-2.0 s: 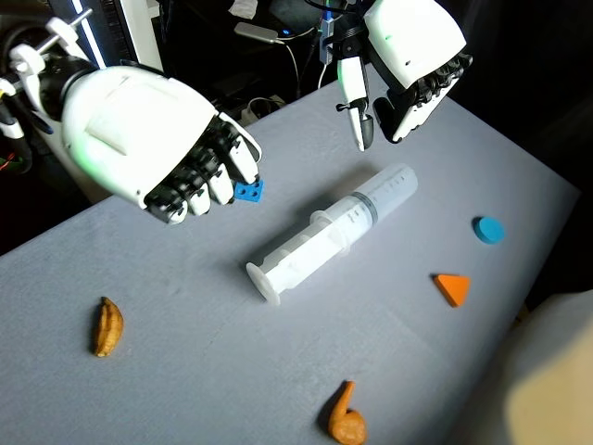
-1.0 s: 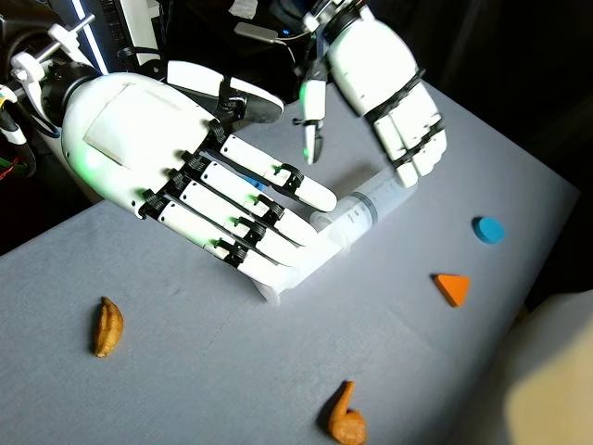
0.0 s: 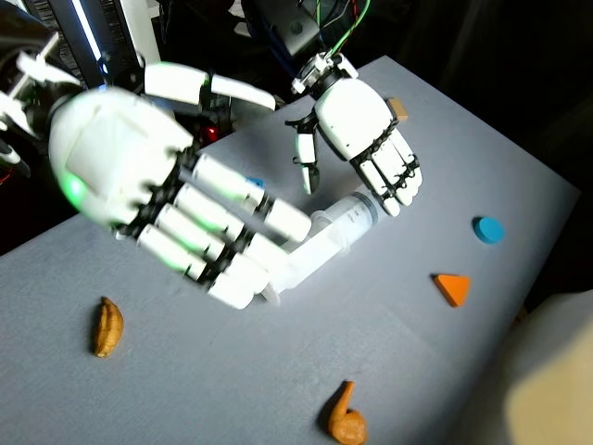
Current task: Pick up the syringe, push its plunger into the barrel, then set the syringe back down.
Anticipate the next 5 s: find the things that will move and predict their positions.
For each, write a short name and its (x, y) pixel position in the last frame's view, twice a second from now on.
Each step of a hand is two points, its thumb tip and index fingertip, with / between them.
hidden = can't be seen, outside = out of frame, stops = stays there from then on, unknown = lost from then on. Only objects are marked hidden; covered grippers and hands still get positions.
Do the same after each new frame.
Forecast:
large translucent plastic syringe: (335, 230) (335, 230) (335, 230) (335, 230) (335, 230) (334, 226) (332, 220) (327, 220) (329, 215) (332, 216) (337, 216)
left robot hand: (273, 106)/(309, 232) (266, 128)/(291, 250) (259, 146)/(272, 271) (256, 147)/(262, 280) (254, 148)/(261, 280) (252, 153)/(256, 284) (251, 158)/(253, 288) (242, 166)/(236, 304) (231, 179)/(218, 310) (248, 177)/(239, 300) (264, 172)/(257, 289)
right robot hand: (310, 193)/(396, 215) (300, 202)/(381, 226) (300, 213)/(378, 239) (310, 219)/(386, 244) (312, 223)/(384, 249) (312, 221)/(372, 247) (308, 218)/(359, 238) (306, 211)/(353, 248) (313, 198)/(354, 248) (316, 199)/(356, 250) (322, 199)/(361, 252)

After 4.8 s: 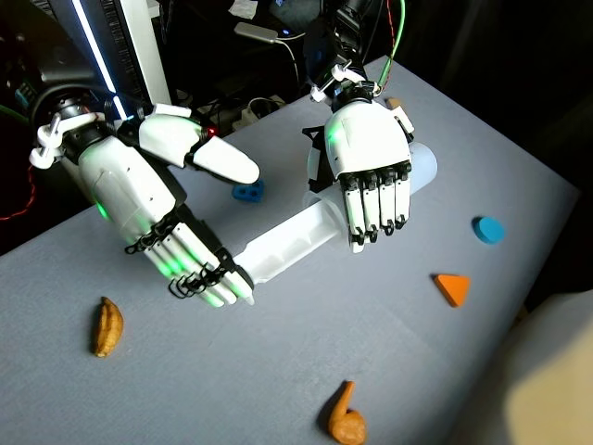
large translucent plastic syringe: (334, 216) (342, 216) (354, 213) (371, 206) (388, 198) (391, 195) (377, 198) (357, 206) (341, 215) (338, 221) (342, 222)
left robot hand: (258, 176)/(251, 294) (272, 165)/(265, 281) (300, 163)/(292, 277) (327, 145)/(324, 256) (353, 128)/(357, 235) (358, 114)/(366, 222) (333, 92)/(351, 206) (293, 116)/(312, 240) (265, 150)/(284, 272) (259, 164)/(284, 268) (259, 162)/(289, 261)
right robot hand: (318, 199)/(358, 251) (327, 198)/(367, 253) (335, 200)/(379, 252) (340, 198)/(385, 251) (345, 196)/(391, 249) (343, 194)/(387, 249) (331, 196)/(367, 251) (312, 204)/(345, 259) (295, 215)/(328, 267) (290, 221)/(321, 272) (293, 223)/(326, 274)

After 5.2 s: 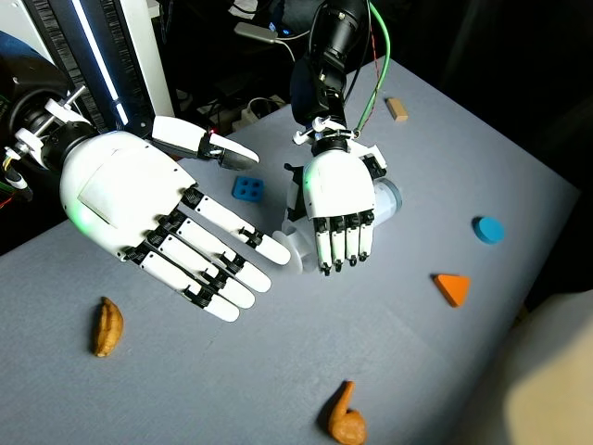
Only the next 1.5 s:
large translucent plastic syringe: (343, 222) (344, 235) stops
right robot hand: (293, 223)/(326, 274) (292, 235)/(330, 289) (278, 235)/(338, 293) (296, 228)/(382, 277)

